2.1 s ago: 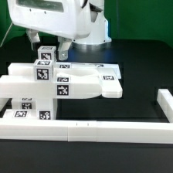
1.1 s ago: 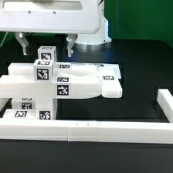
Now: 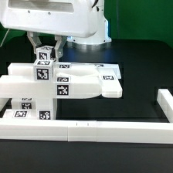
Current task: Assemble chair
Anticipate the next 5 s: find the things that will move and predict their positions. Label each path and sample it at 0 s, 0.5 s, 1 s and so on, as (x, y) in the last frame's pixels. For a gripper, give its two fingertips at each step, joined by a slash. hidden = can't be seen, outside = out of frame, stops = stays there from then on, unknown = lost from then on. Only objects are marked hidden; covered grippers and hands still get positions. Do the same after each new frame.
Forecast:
gripper: (43, 54)/(55, 56) (45, 54)/(53, 57) (45, 54)/(50, 57) (44, 52)/(52, 60) (39, 53)/(57, 59) (35, 54)/(62, 58) (31, 55)/(63, 57) (30, 56)/(62, 56) (39, 56)/(53, 56) (40, 55)/(52, 57) (40, 55)/(49, 58)

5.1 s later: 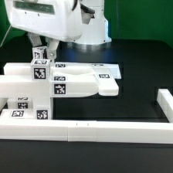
gripper: (41, 55)/(49, 58) (44, 55)/(48, 58) (42, 53)/(50, 60) (35, 54)/(57, 59) (31, 55)/(60, 58) (29, 56)/(61, 57) (36, 56)/(51, 56) (37, 56)/(51, 57) (38, 55)/(50, 57) (41, 55)/(49, 58) (43, 55)/(49, 59)

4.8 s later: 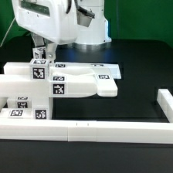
gripper: (43, 55)/(48, 59) (41, 53)/(52, 60) (35, 53)/(57, 60) (31, 55)/(59, 58) (28, 56)/(60, 57) (34, 57)/(54, 56) (37, 56)/(51, 57) (38, 56)/(50, 57) (40, 55)/(49, 58) (43, 55)/(48, 59) (41, 54)/(50, 60)

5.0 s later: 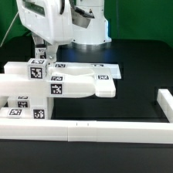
gripper: (41, 54)/(50, 60) (35, 54)/(56, 60) (30, 55)/(59, 58) (28, 57)/(60, 57) (36, 57)/(50, 56) (36, 57)/(50, 57) (37, 56)/(50, 58) (39, 55)/(49, 58) (42, 55)/(47, 59) (44, 55)/(47, 59) (44, 54)/(47, 61)

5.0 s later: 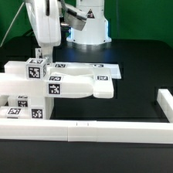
white cube nut with tags: (44, 57) (44, 57) (44, 57) (44, 57) (44, 57) (42, 57) (40, 57) (40, 57) (40, 57) (41, 57) (42, 57)
gripper: (44, 54)/(47, 61) (38, 54)/(54, 61) (33, 55)/(58, 60) (30, 56)/(60, 59) (26, 57)/(59, 57) (31, 57)/(50, 57) (34, 57)/(48, 57) (35, 56)/(47, 58) (37, 56)/(46, 58) (40, 55)/(45, 59) (41, 55)/(45, 60)

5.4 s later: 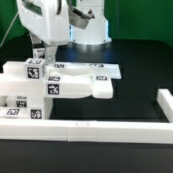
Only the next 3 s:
white chair assembly: (49, 85) (49, 85) (49, 85) (49, 85) (48, 85) (45, 85) (44, 86)
gripper: (38, 53)/(49, 62) (33, 54)/(54, 61) (29, 55)/(58, 59) (27, 56)/(59, 58) (32, 57)/(52, 57) (35, 57)/(49, 57) (38, 57)/(51, 59)

